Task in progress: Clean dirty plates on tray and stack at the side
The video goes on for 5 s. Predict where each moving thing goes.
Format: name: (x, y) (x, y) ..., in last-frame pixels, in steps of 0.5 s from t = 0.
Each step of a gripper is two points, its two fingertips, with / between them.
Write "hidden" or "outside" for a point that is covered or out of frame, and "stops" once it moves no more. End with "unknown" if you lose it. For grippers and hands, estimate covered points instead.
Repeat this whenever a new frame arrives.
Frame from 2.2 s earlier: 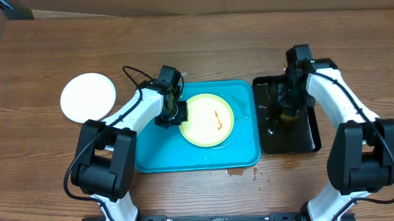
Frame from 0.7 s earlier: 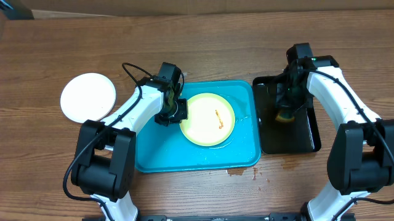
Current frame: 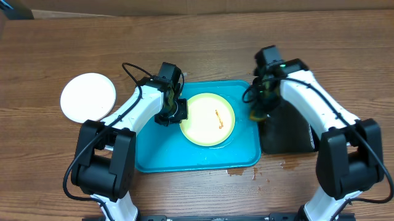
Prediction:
green and yellow sponge: (259, 109) (233, 112) (224, 114) (224, 117) (224, 119) (224, 120) (222, 122) (215, 124) (213, 116) (256, 105) (286, 107)
robot's right gripper: (256, 106)/(256, 106) (229, 107)/(229, 107) (227, 106)/(227, 106) (225, 115)/(225, 115) (223, 117)/(224, 117) (223, 118)/(223, 118) (219, 121)/(219, 121) (214, 124)/(214, 124) (208, 116)/(208, 116) (266, 98)/(266, 98) (279, 101)/(297, 105)

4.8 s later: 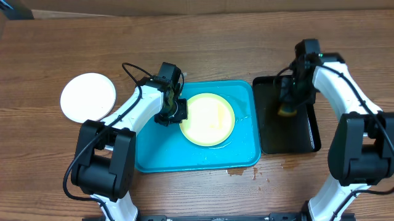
yellow plate: (207, 120) (207, 120) (211, 122) (215, 115) (221, 92) (244, 85) (272, 81) (293, 79) (284, 83) (240, 77) (139, 70)
robot's left gripper: (178, 120)/(180, 120) (172, 123)/(184, 121) (183, 122)/(190, 122) (181, 124)/(181, 124) (187, 88)/(187, 88) (228, 80)/(228, 80) (265, 84)/(265, 84) (283, 64)/(283, 64) (275, 70)/(275, 70) (224, 65)/(224, 65) (103, 81)/(103, 81)
robot's right gripper: (286, 101)/(287, 101) (283, 86)/(308, 92) (347, 72)/(375, 89) (352, 74)/(380, 92) stops

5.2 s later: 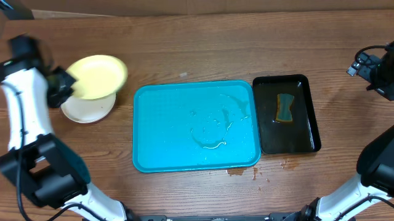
yellow plate: (96, 77) (84, 97) stops
robot's left gripper: (69, 94)/(69, 94) (44, 111)/(60, 88) (56, 107)/(75, 82) stops
robot's right gripper: (352, 74)/(380, 92) (352, 74)/(380, 92) (352, 74)/(380, 92) (352, 74)/(380, 92) (352, 74)/(380, 92) (352, 74)/(380, 92) (354, 72)/(382, 90) (319, 44)/(358, 54) (345, 89)/outside (344, 116)/(393, 115) (301, 119)/(338, 115)

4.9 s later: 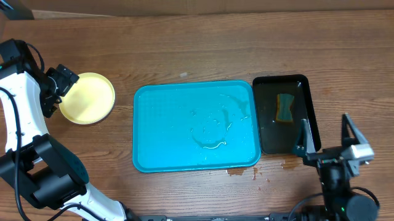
robot's left gripper: (56, 107)/(75, 82) (56, 107)/(75, 82) (56, 107)/(75, 82) (56, 107)/(75, 82) (56, 107)/(75, 82) (56, 107)/(75, 82) (80, 92)/(103, 70) (67, 77)/(96, 53) (60, 116)/(93, 90) (75, 133)/(103, 110) (83, 114)/(103, 106)
robot's right gripper: (306, 120)/(344, 114) (292, 122)/(325, 118) (285, 126)/(318, 122) stops

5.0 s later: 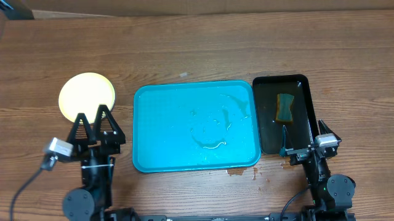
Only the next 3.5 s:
robot's left gripper: (83, 114)/(103, 106) (93, 126)/(114, 120) (105, 134)/(134, 127) (105, 132)/(138, 129) stops

